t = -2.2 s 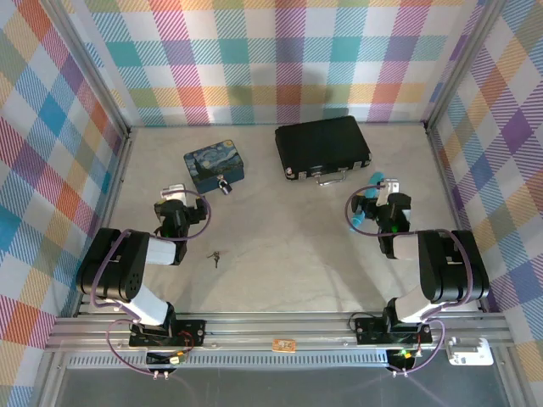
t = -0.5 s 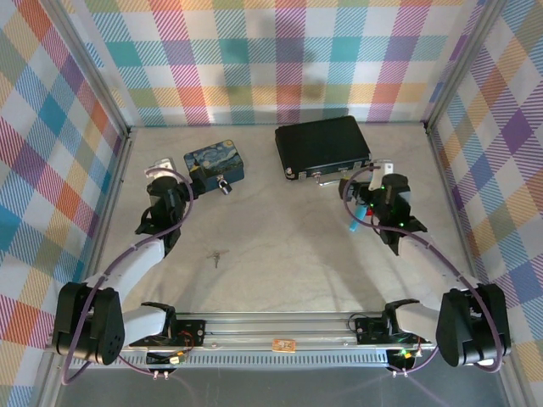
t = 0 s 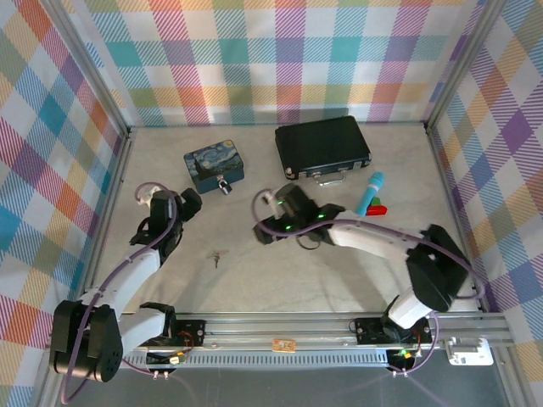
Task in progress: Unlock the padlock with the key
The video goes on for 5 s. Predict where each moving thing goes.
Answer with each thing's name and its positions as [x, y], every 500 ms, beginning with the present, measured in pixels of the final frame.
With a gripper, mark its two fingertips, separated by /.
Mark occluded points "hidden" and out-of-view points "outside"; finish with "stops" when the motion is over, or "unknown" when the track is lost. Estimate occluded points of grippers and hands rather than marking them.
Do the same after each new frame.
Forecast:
small bunch of keys: [215, 258] hidden hidden hidden [281, 248] hidden hidden hidden [283, 251] [289, 251] [293, 248]
robot's left gripper: [166, 214]/[189, 195] [152, 229]/[169, 206] [153, 227]/[171, 204] [173, 223]/[193, 204] [204, 221]/[227, 207] [203, 217]/[225, 203] [203, 217]/[225, 202] [202, 217]/[224, 202] [201, 217]/[223, 202] [202, 217]/[223, 201] [223, 222]/[240, 209]
robot's right gripper: [258, 231]/[277, 220] [208, 265]/[222, 249] [214, 258]/[222, 249] [255, 248]/[260, 244] [288, 242]/[294, 240] [278, 238]/[297, 232] [285, 247]/[297, 239] [281, 243]/[289, 237] [288, 245]/[298, 240] [291, 241]/[291, 241] [296, 235]/[296, 235]

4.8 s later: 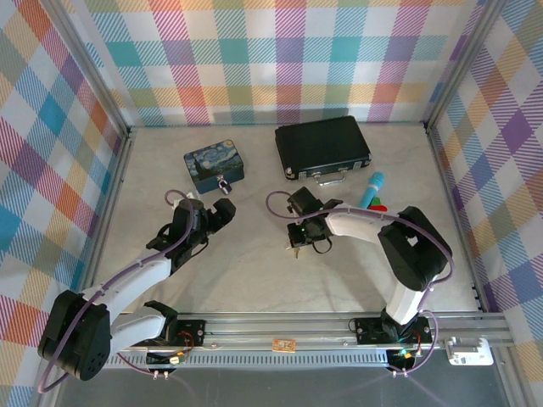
small bunch of keys: [294, 249] [292, 246] [297, 248] [300, 249] [300, 247] [300, 245] [296, 233] [290, 229] [285, 221] [285, 218] [286, 215]
robot's left gripper: [211, 220]/[230, 205] [247, 229]/[261, 218] [256, 230]/[269, 217] [246, 223]/[263, 210] [238, 224]/[256, 210] [234, 222]/[253, 208] [236, 216]/[252, 204] [263, 211]/[272, 205] [277, 211]/[282, 207] [282, 207]/[282, 207] [281, 202]/[281, 202]
robot's right gripper: [296, 240]/[296, 240] [294, 237]/[294, 237] [294, 228]/[294, 228] [305, 241]/[317, 242] [299, 251]/[309, 251] [302, 246]/[304, 246] [300, 231]/[300, 231] [293, 221]/[293, 221] [289, 216]/[289, 216] [287, 213]/[288, 213] [296, 206]/[311, 208]

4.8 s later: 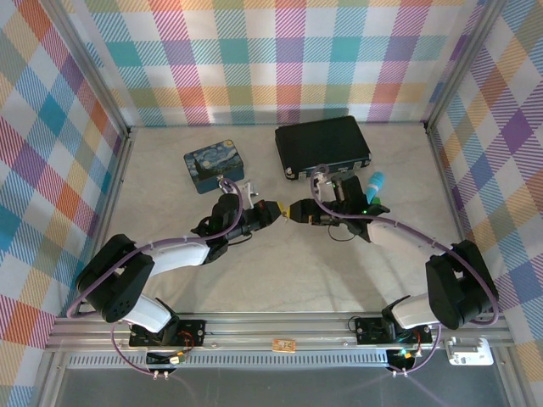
small bunch of keys: [285, 215] [287, 216] [289, 215] [291, 215] [292, 211] [291, 209] stops
robot's left gripper: [282, 206]/[282, 206] [285, 203]/[285, 203] [290, 204]/[290, 204] [292, 198]/[292, 198] [279, 197]/[289, 195] [274, 194]/[284, 191] [278, 199]/[287, 194] [287, 198]/[289, 197] stops
robot's right gripper: [288, 212]/[299, 213] [299, 204]/[309, 205] [297, 204]/[300, 203] [291, 210]/[293, 210] [293, 212]/[293, 212] [297, 208]/[297, 208] [292, 208]/[292, 208] [290, 207]/[290, 207] [291, 207]/[296, 208] [291, 201]/[294, 201] [291, 201]/[295, 201]

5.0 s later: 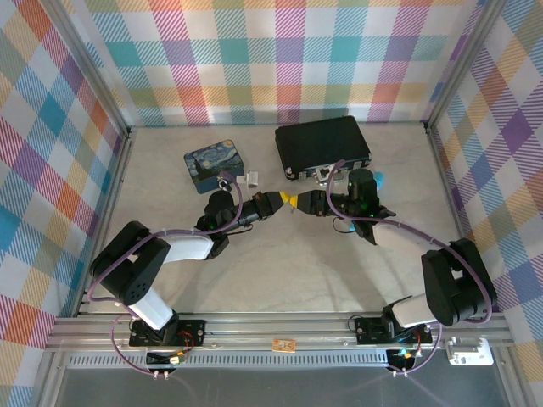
small bunch of keys: [291, 205] [288, 208] [291, 213] [294, 219] [295, 221] [295, 220] [295, 221] [296, 223] stops
blue painted tin box: [214, 166] [214, 166] [214, 166] [214, 166] [214, 166] [214, 165] [215, 166] [219, 176] [223, 187] stops
robot's left gripper: [289, 196]/[289, 196] [288, 195]/[288, 195] [270, 194]/[274, 190] [214, 183]/[232, 175] [216, 197]/[230, 191] [221, 187]/[231, 182] [224, 185]/[230, 182] [225, 205]/[231, 202] [223, 213]/[234, 208] [225, 211]/[234, 209] [232, 211]/[235, 210]
robot's right gripper: [291, 201]/[295, 201] [289, 201]/[289, 201] [291, 206]/[291, 206] [296, 215]/[297, 215] [294, 215]/[294, 215] [294, 215]/[294, 215] [294, 216]/[294, 216] [297, 221]/[297, 221] stops

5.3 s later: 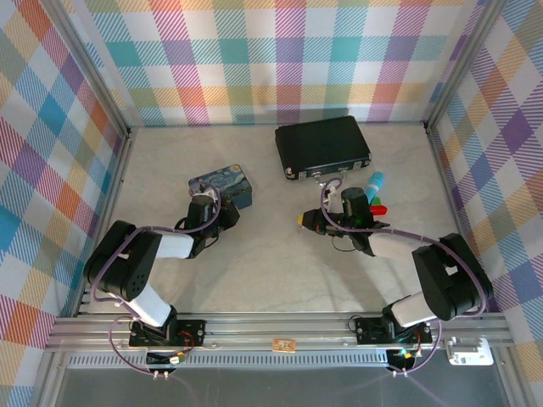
small bunch of keys: [300, 225] [278, 233] [259, 231] [258, 231] [262, 237] [261, 235] [260, 232] [259, 231] [257, 229] [258, 227] [258, 223]
blue painted tin box: [221, 192] [225, 196] [231, 197] [232, 195] [232, 197] [233, 198] [233, 198] [232, 197] stops
robot's left gripper: [234, 212]/[236, 211] [242, 216]/[244, 214] [250, 214]/[251, 212] [251, 212]/[252, 211] [250, 214]/[252, 213] [250, 216]/[251, 214] [250, 217]/[251, 215] [250, 215]/[251, 213] [250, 214]/[251, 212] stops
robot's right gripper: [299, 220]/[299, 220] [274, 234]/[274, 234] [259, 227]/[259, 227] [258, 226]/[258, 226] [261, 232]/[261, 232] [262, 231]/[262, 231] [260, 228]/[260, 229] [258, 227]/[259, 227] [259, 224]/[259, 224] [258, 222]/[258, 222] [258, 218]/[258, 218]

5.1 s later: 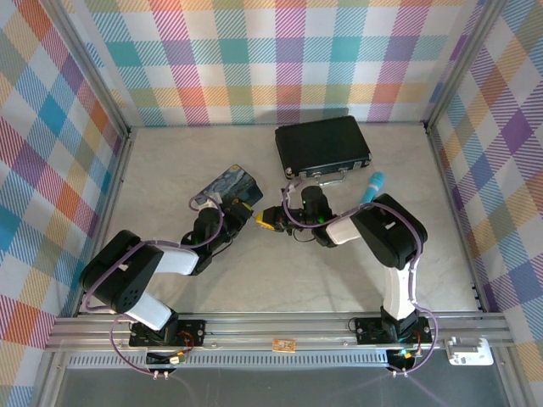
small bunch of keys: [258, 222] [260, 219] [260, 220] [261, 220] [260, 218] [259, 216] [262, 218] [265, 219] [271, 221] [270, 224] [269, 227]
blue painted tin box: [229, 195] [235, 192] [238, 191] [240, 191] [243, 191] [245, 192] [247, 193] [250, 193] [254, 197] stops
small metal padlock: [243, 208] [247, 204] [247, 203] [248, 203] [250, 202] [251, 202] [253, 204] [257, 206] [261, 210] [259, 216] [257, 221]
robot's left gripper: [249, 210]/[250, 208] [251, 206]/[253, 204] [253, 207]/[255, 205] [254, 205]/[255, 204] [254, 205]/[256, 203] [255, 204]/[256, 202] [259, 210]/[260, 208] [259, 205]/[261, 204] [265, 212]/[267, 211] [260, 213]/[261, 212] [257, 218]/[259, 217]
robot's right gripper: [258, 218]/[258, 218] [261, 215]/[261, 215] [261, 217]/[261, 217] [261, 215]/[261, 216] [263, 213]/[263, 213] [261, 208]/[261, 208] [266, 215]/[266, 215] [265, 213]/[265, 213] [272, 217]/[272, 224] [286, 221]/[292, 229] [300, 232]/[312, 236]

